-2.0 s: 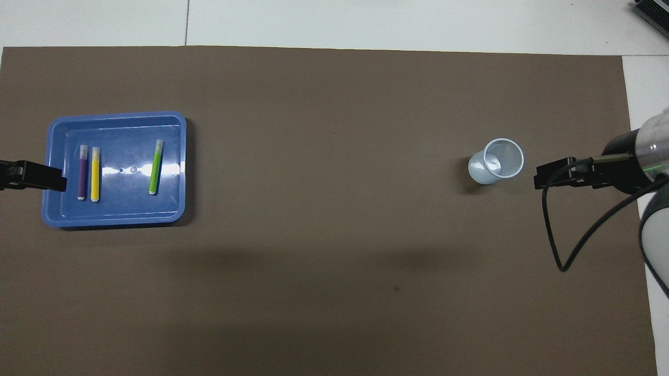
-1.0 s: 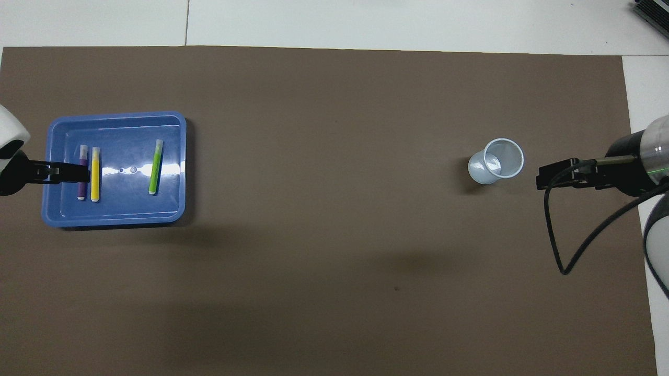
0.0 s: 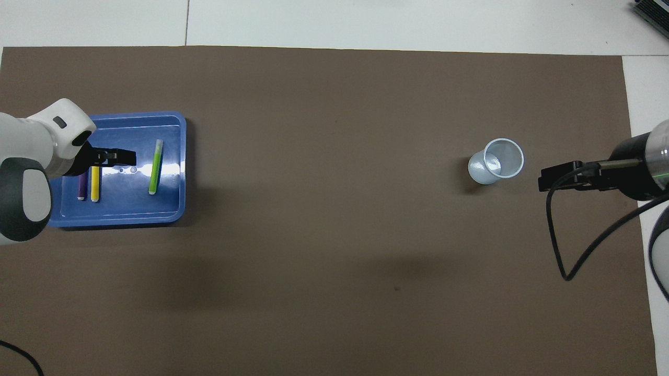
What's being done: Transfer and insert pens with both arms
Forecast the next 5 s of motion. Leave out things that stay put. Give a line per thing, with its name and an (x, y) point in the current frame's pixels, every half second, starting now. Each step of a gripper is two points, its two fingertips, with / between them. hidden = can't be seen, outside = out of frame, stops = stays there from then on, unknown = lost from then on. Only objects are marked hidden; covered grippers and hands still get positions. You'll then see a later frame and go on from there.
green pen: (156, 167) (156, 167) (156, 167) (156, 167) (156, 167) (156, 167) (157, 167) (157, 166) (157, 164) (173, 161) (221, 161)
robot's left gripper: (131, 159)/(93, 159) (151, 156)/(118, 158) (160, 150)/(135, 152) (164, 151)/(139, 153) (164, 151)/(143, 152) (168, 154)/(150, 154) (164, 156)/(150, 157) (160, 156)/(154, 156) (158, 153)/(152, 154) (172, 154)/(167, 157) (224, 153)/(220, 159)
robot's right gripper: (598, 184)/(542, 184) (613, 190)/(553, 191) (616, 194)/(556, 198) (592, 206)/(537, 209) (545, 215)/(498, 209) (486, 217)/(449, 193) (484, 216)/(448, 192) (485, 217)/(449, 195) (486, 217)/(450, 196) (487, 222)/(450, 201) (476, 212)/(439, 192)

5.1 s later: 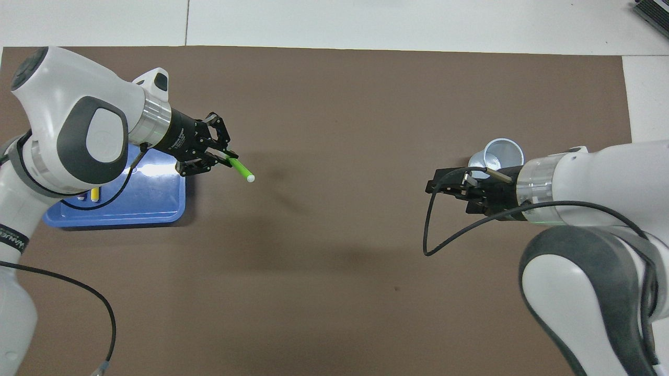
green pen: (231, 161) (275, 160) (309, 157) (332, 160) (346, 167) stops
robot's left gripper: (233, 154)/(229, 161) (277, 154)/(274, 161) (319, 152)/(316, 159) (337, 158)/(335, 166) (343, 162)/(341, 170) stops
robot's right gripper: (467, 207)/(430, 188) (422, 184)/(385, 166) (384, 184)/(353, 155) (377, 189)/(348, 162) (389, 179)/(363, 155) (383, 182)/(359, 161) (378, 179)/(359, 163) (374, 177)/(361, 165) (372, 178)/(358, 167) (370, 177)/(360, 168) (367, 174)/(360, 168)

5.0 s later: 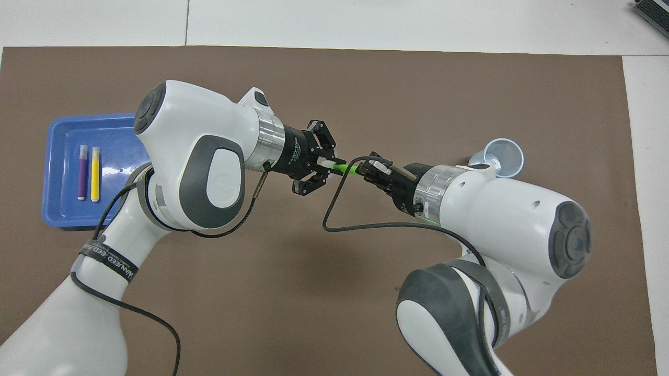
green pen: (350, 169) (358, 173) (374, 168) (433, 173) (503, 177) (538, 171) (545, 156) (535, 149) (528, 144) (519, 147) (510, 151)
robot's left gripper: (341, 161)/(339, 169) (341, 152)/(336, 174) (337, 135)/(325, 181) (316, 143)/(291, 181) (304, 151)/(272, 179) (254, 152)/(215, 169) (188, 141)/(148, 150) (129, 139)/(89, 143) (107, 142)/(70, 146) (103, 151)/(72, 154) (105, 158)/(76, 161)
robot's right gripper: (367, 174)/(360, 168) (368, 175)/(362, 170) (386, 170)/(380, 165) (463, 171)/(456, 168) (533, 172)/(525, 171) (572, 166)/(564, 166) (560, 149)/(552, 150) (549, 142)/(540, 143) (542, 140)/(534, 141) (530, 143)/(523, 144) (527, 145)/(519, 146)

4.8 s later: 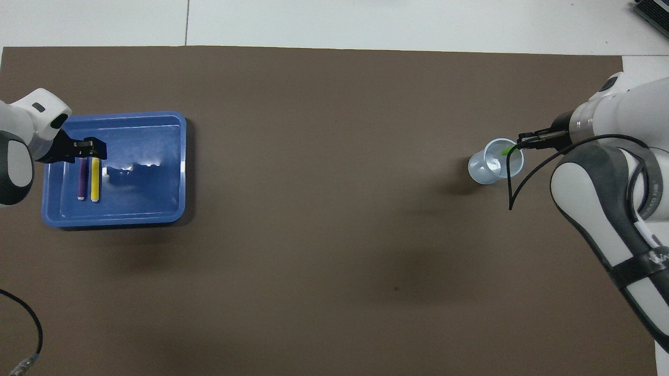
yellow pen: (95, 173) (95, 173) (95, 173) (95, 173) (98, 175) (104, 174) (126, 166) (165, 162) (205, 164) (259, 166) (305, 167)
robot's left gripper: (103, 155)/(73, 158) (105, 163)/(77, 166) (105, 166)/(80, 168) (109, 169)/(86, 172) (105, 171)/(93, 172) (103, 173)/(96, 173) (129, 163)/(123, 165) (167, 159)/(161, 162) (206, 161)/(202, 166) (267, 161)/(264, 168) (310, 161)/(308, 168)
robot's right gripper: (527, 144)/(519, 144) (534, 145)/(515, 146) (551, 140)/(511, 143) (571, 146)/(527, 148) (583, 172)/(535, 177) (583, 174)/(534, 179) (583, 174)/(534, 179) (582, 174)/(533, 179) (553, 171)/(508, 171) (464, 163)/(425, 145) (389, 176)/(358, 153)

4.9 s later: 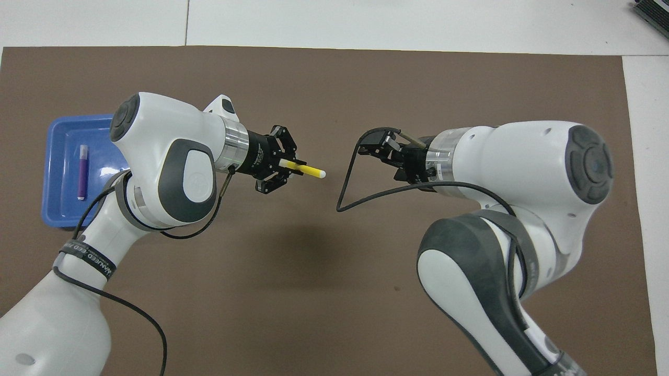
yellow pen: (298, 167) (326, 165) (337, 166) (347, 167) (347, 167) (348, 167) (350, 166) (373, 162) (428, 165) (484, 168) (537, 164)
robot's left gripper: (302, 162)/(299, 169) (327, 159)/(326, 167) (345, 161)/(344, 169) (345, 161)/(344, 168) (345, 161)/(344, 168) (345, 161)/(345, 169) (344, 156)/(343, 169) (340, 137)/(337, 178) (327, 142)/(312, 183) (246, 156)/(211, 177) (188, 154)/(148, 160)
robot's right gripper: (397, 173)/(363, 149) (371, 173)/(352, 160) (365, 177)/(349, 166) (369, 176)/(354, 165) (370, 174)/(357, 165) (366, 171)/(359, 166) (366, 170)/(359, 165) (376, 164)/(369, 159) (446, 161)/(439, 157) (524, 166)/(516, 165) (559, 161)/(550, 160)

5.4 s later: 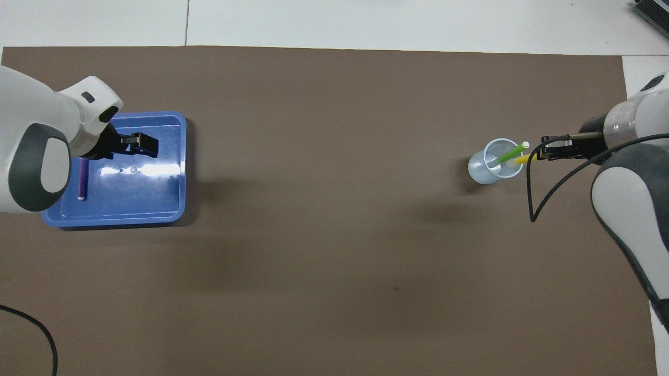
green pen: (508, 155) (508, 155) (508, 155) (508, 155) (508, 155) hidden (489, 155) hidden hidden hidden hidden
yellow pen: (530, 158) (515, 161) (507, 162) (506, 164) (506, 165) (504, 164) (504, 164) hidden hidden hidden hidden
robot's left gripper: (148, 150)/(106, 152) (113, 147)/(73, 148) (100, 150)/(63, 150) (94, 149)/(61, 148) (92, 151)/(61, 149) (93, 159)/(64, 158) (88, 163)/(61, 161) (89, 165)/(68, 163) (85, 167)/(76, 166) (90, 162)/(83, 161) (119, 150)/(113, 151)
robot's right gripper: (546, 154)/(537, 154) (530, 158)/(522, 158) (514, 162)/(507, 162) (521, 163)/(500, 161) (543, 161)/(502, 155) (546, 166)/(499, 161) (539, 174)/(490, 169) (517, 182)/(470, 174) stops

